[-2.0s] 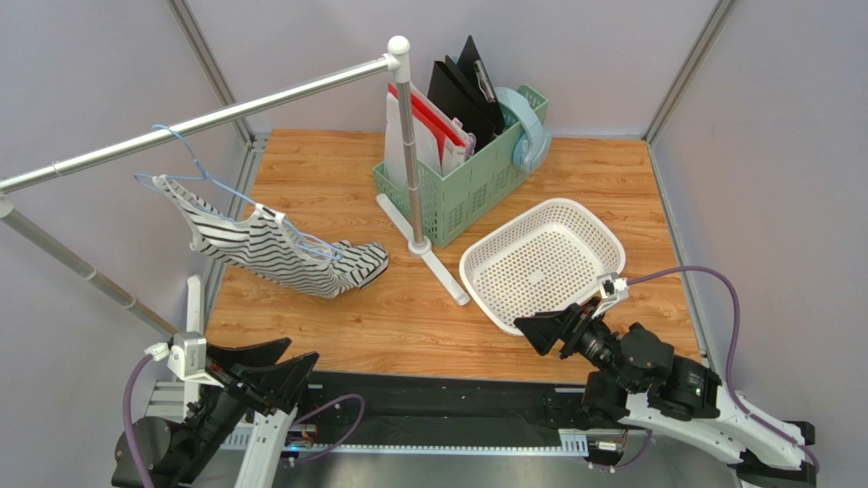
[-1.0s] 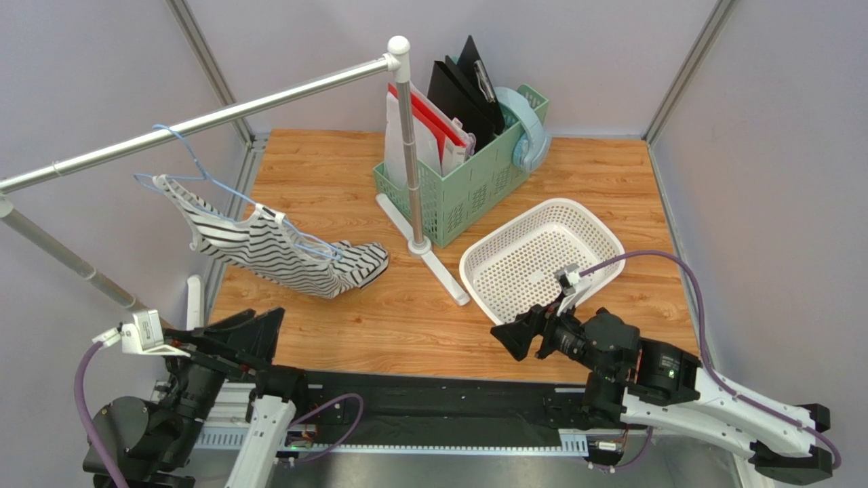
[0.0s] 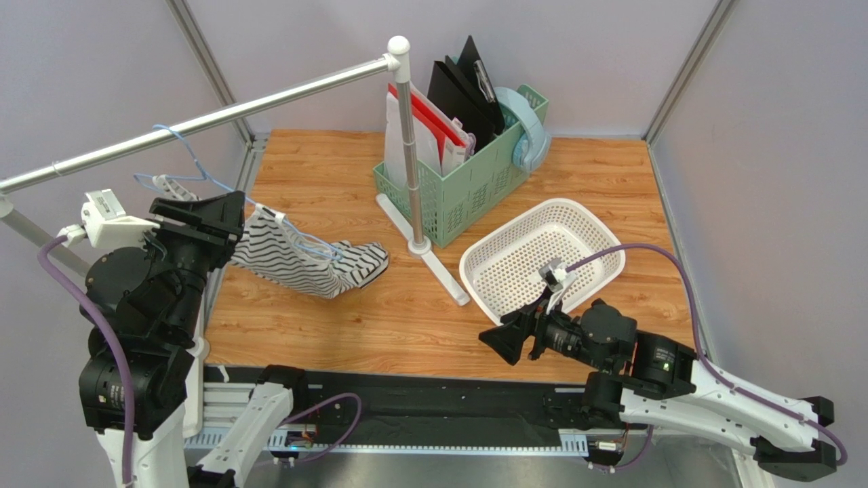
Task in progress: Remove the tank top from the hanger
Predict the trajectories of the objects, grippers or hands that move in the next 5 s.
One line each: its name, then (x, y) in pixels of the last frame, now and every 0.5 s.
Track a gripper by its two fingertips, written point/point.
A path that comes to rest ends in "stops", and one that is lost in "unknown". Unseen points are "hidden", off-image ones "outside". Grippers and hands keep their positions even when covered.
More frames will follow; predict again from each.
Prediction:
black and white striped tank top: (278, 251) (278, 251) (277, 251) (267, 245) (281, 285) (313, 303) (308, 301) (309, 302) (309, 310) (322, 345) (324, 343)
light blue wire hanger: (231, 206) (231, 206) (230, 207) (214, 216) (246, 262) (290, 284) (294, 297) (297, 299) (285, 294) (275, 301) (283, 296)
robot's left gripper: (229, 205)/(240, 188) (231, 202)/(238, 185) (239, 186)/(243, 178) (213, 185)/(213, 185) (255, 242)/(255, 242) (304, 279)/(304, 279) (308, 295)/(308, 295) (311, 296)/(311, 296) (294, 288)/(294, 288) (279, 272)/(279, 272) (282, 274)/(282, 274)
robot's right gripper: (478, 336)/(497, 323) (481, 337)/(500, 324) (484, 335)/(503, 323) (485, 334)/(505, 322) (464, 333)/(482, 312) (374, 353)/(381, 321) (326, 367)/(327, 335) (316, 365)/(314, 353) (328, 381)/(328, 381) (352, 435)/(352, 435) (351, 430)/(351, 430)

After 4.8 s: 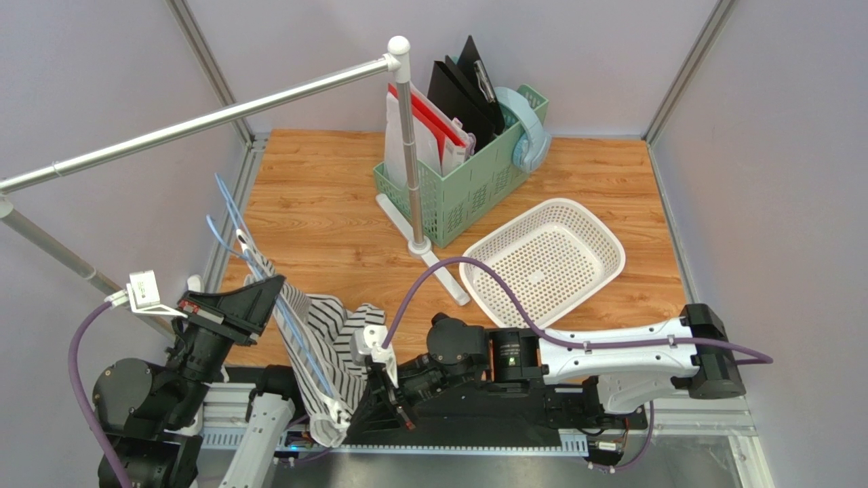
black and white striped tank top: (320, 346) (331, 338) (346, 326) (351, 326) (353, 328) (358, 318) (390, 278) (412, 274) (407, 296) (402, 303) (399, 303)
light blue wire hanger: (275, 298) (299, 293) (320, 294) (329, 298) (332, 303) (332, 310) (328, 320) (304, 328) (287, 328) stops
robot's left gripper: (280, 272)/(280, 272) (306, 291)/(306, 291) (333, 304)/(333, 304) (340, 307)/(340, 307) (339, 318)/(339, 318) (338, 324)/(338, 324) (338, 340)/(338, 340) (307, 363)/(307, 363) (303, 340)/(303, 340) stops
robot's right gripper: (350, 433)/(350, 433) (359, 366)/(359, 366) (364, 331)/(375, 314) (362, 298)/(375, 264) (342, 294)/(352, 271) (349, 263)/(349, 263) (391, 174)/(391, 174) (400, 205)/(400, 205) (398, 285)/(401, 283) (399, 304)/(426, 283) (399, 312)/(415, 298)

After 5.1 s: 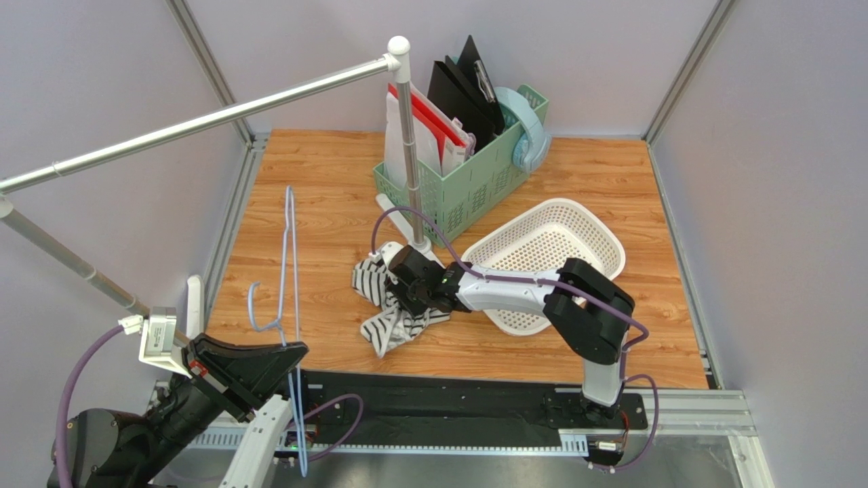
black and white striped tank top: (399, 302) (411, 271) (495, 226) (526, 259) (538, 270) stops
light blue wire hanger: (287, 327) (293, 324) (298, 319) (301, 317) (301, 316) (297, 313) (264, 329) (234, 349) (215, 354) (205, 363) (206, 362)
robot's left gripper: (304, 342)/(304, 342) (309, 335)/(309, 335) (313, 328)/(313, 328) (315, 327)/(315, 327) (315, 327)/(315, 327) (314, 316)/(314, 316) (278, 315)/(278, 315) (239, 331)/(239, 331) (227, 337)/(227, 337) (219, 345)/(219, 345) (221, 352)/(222, 342)
robot's right gripper: (405, 306)/(408, 304) (425, 263)/(425, 263) (508, 219)/(508, 219) (550, 227)/(550, 227) (545, 259)/(549, 259) (515, 247)/(549, 245) (388, 353)/(411, 322) (324, 430)/(339, 387) (299, 441)/(312, 408) (304, 414)/(306, 412) (310, 402)/(310, 402)

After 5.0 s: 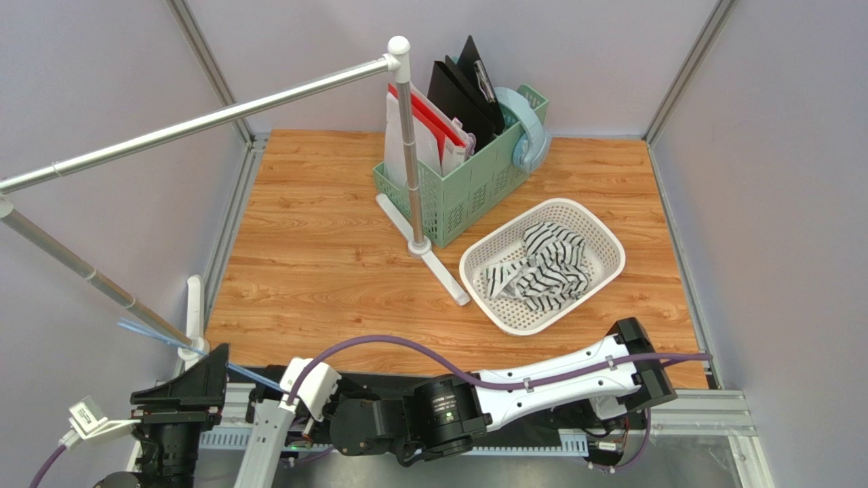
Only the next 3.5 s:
light blue wire hanger: (206, 362) (282, 248) (333, 148) (339, 152) (353, 153) (372, 159) (370, 164) (360, 163)
robot's left gripper: (221, 352)/(222, 341) (218, 355)/(224, 347) (260, 331)/(273, 329) (290, 325)/(303, 327) (311, 317)/(323, 321) (339, 307)/(349, 309) (358, 304)/(365, 303) (368, 312)/(373, 307)
robot's right gripper: (313, 400)/(313, 400) (363, 316)/(363, 316) (398, 242)/(398, 242) (398, 240)/(398, 240) (400, 245)/(406, 242) (418, 264)/(454, 247) (480, 298)/(509, 279) (478, 337)/(499, 323)

